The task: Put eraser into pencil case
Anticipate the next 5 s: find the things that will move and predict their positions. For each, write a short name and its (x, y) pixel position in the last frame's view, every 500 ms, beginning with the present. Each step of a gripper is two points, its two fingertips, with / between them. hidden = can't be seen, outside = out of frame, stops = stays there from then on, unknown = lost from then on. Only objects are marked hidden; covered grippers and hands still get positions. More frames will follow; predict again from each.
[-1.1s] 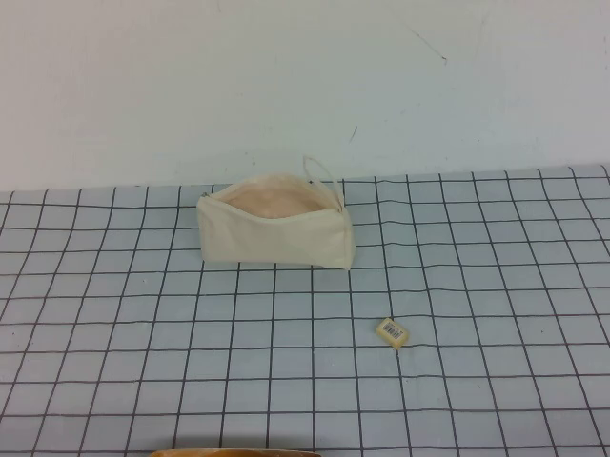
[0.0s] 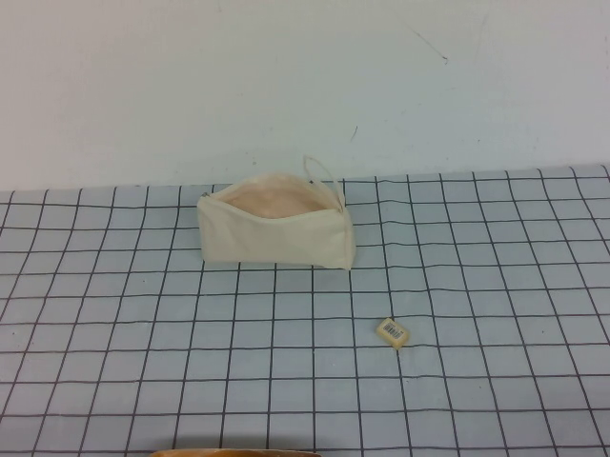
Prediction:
small yellow eraser: (393, 332) (393, 332) (393, 332) (393, 332) (393, 332) (393, 332) (392, 325) (366, 267) (274, 151) hidden hidden
robot's right gripper: outside outside outside (473, 292)/(473, 292) (391, 324)/(397, 315) (377, 334)/(403, 310) (380, 347)/(399, 329) (360, 264)/(373, 253) (268, 168)/(281, 159) (265, 172)/(288, 160) (349, 9)/(350, 9)

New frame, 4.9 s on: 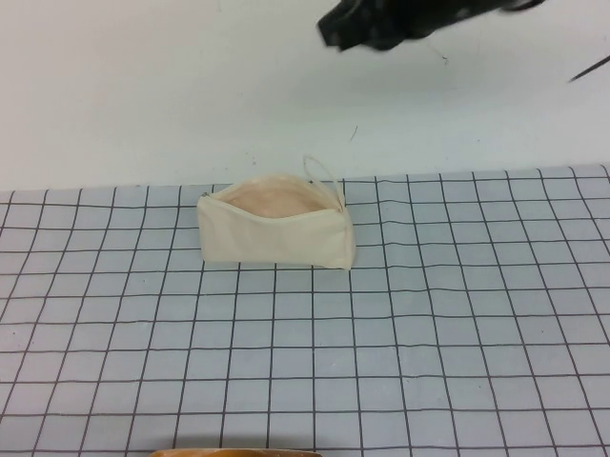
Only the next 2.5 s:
robot's right gripper: (327, 31)/(328, 31) (492, 39)/(492, 39) outside outside outside outside

